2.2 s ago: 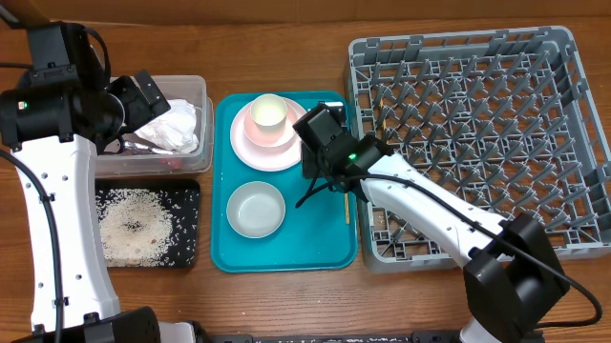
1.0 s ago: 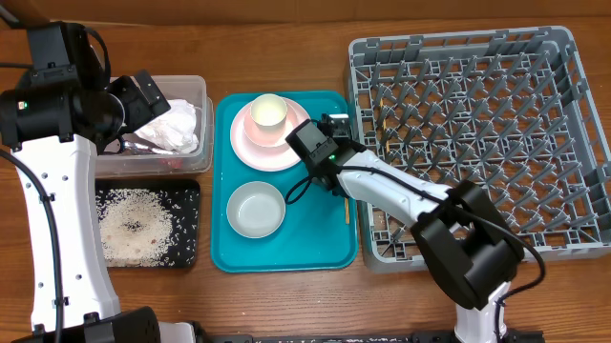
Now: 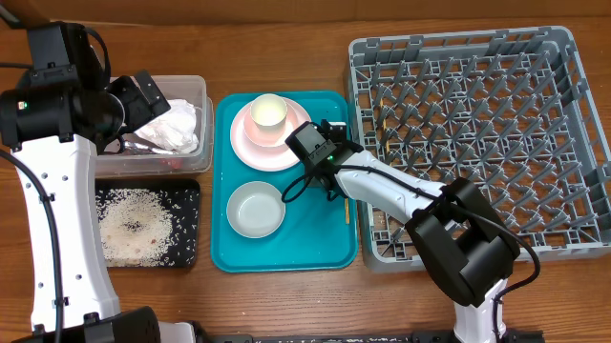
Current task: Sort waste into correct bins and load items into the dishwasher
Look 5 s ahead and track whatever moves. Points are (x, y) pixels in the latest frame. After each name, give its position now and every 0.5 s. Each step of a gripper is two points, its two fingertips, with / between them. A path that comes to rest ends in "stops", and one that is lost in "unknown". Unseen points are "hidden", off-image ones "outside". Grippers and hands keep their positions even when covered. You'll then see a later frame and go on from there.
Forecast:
wooden chopstick: (347, 171) (348, 171) (346, 171) (345, 171) (344, 171) (336, 172) (331, 172) (329, 163) (330, 116) (399, 113) (412, 124)
robot's right gripper: (323, 170)/(338, 171) (329, 171)/(344, 171) (325, 172)/(340, 172) (327, 172)/(342, 172) (327, 170)/(346, 171) (319, 177)/(337, 178) (322, 177)/(333, 178) (326, 178)/(327, 178) (323, 129)/(323, 129) (409, 117)/(409, 117) (411, 125)/(411, 125)

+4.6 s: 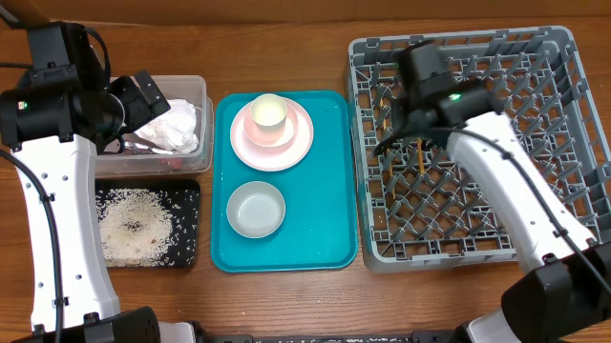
wooden chopstick: (416, 114) (411, 126) (405, 138) (404, 151) stops
robot's right gripper: (414, 118)/(415, 118) (408, 127)/(408, 127) (401, 143)/(403, 143) (401, 143)/(411, 142) (384, 130)/(401, 130) (298, 63)/(321, 56) (247, 108)/(267, 97) (254, 121)/(270, 111) (254, 122)/(270, 111) (259, 129)/(268, 123) (262, 131)/(269, 127)

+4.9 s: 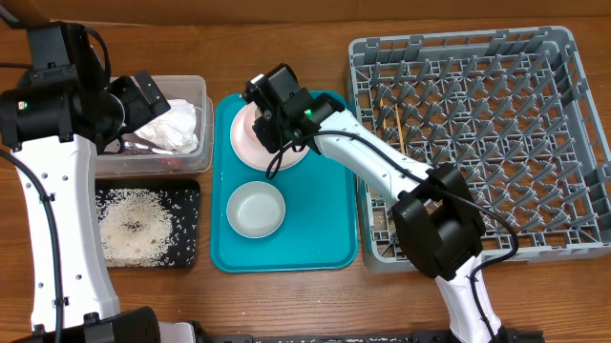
white cup: (271, 113) (280, 102) (288, 91) (297, 80) (377, 49) (375, 68) (377, 74) (386, 72) (395, 69) (394, 69) (383, 73)
robot's right gripper: (262, 132)/(269, 126) (267, 133)/(269, 131) (269, 131)/(269, 131) (304, 80)/(304, 80) (388, 50)/(388, 50) (387, 64)/(387, 64) (388, 74)/(388, 74) (400, 78)/(400, 79) (418, 77)/(418, 77) (396, 71)/(396, 71) (394, 79)/(394, 79)

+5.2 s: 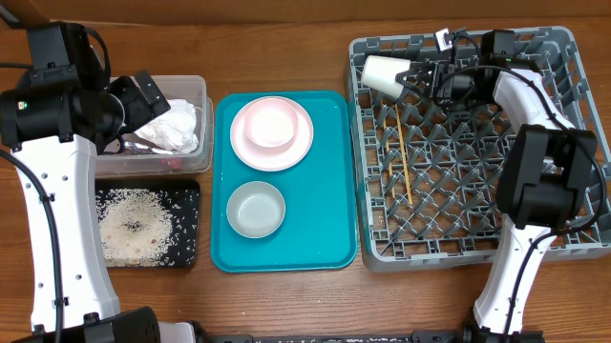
white cup: (385, 75) (398, 70) (403, 80) (406, 88) (406, 89) (404, 86) (402, 83) hidden hidden (402, 83) (402, 83)
robot's right gripper: (397, 79)/(397, 79) (414, 85)/(413, 86) (428, 93)/(428, 97) (435, 73)/(440, 73) (400, 63)/(403, 62) (404, 86)/(408, 85) (377, 74)/(384, 73) (277, 130)/(285, 124) (242, 153)/(261, 136) (240, 148)/(259, 130) (260, 141)/(273, 131)

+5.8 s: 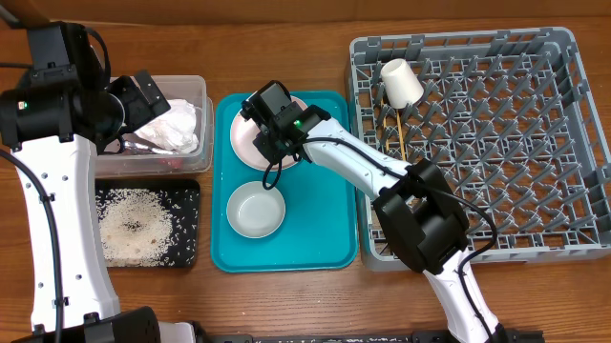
pink bowl: (270, 124) (268, 120) (312, 97) (382, 95) (379, 104) (377, 113) (373, 116) (373, 116) (375, 114) (384, 121) (393, 127)
robot's right gripper: (267, 143)/(273, 138) (261, 136)/(262, 136) (304, 89)/(305, 89) (383, 87)/(383, 87) (392, 102)/(392, 102) (381, 103)/(381, 103) (370, 105)/(370, 105) (372, 107)/(372, 107) (380, 94)/(380, 94) (396, 109)/(396, 110) (426, 97)/(424, 109)

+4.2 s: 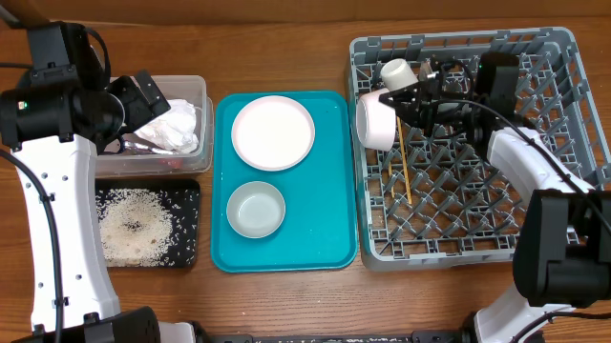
pink bowl: (376, 120) (388, 121) (393, 136) (393, 146) stops
grey bowl: (256, 210) (256, 210) (256, 210) (256, 210) (256, 210) (256, 210) (256, 210) (257, 210) (261, 212) (282, 193) (359, 180)
robot's right gripper: (381, 101)/(381, 101) (410, 103)/(409, 109) (430, 96)/(428, 107) (422, 92)/(422, 97) (337, 135)/(344, 137) (246, 218)/(255, 211) (226, 240)/(241, 224) (234, 237)/(239, 231) (241, 236)/(241, 235) (251, 215)/(251, 215) (375, 166)/(376, 166)

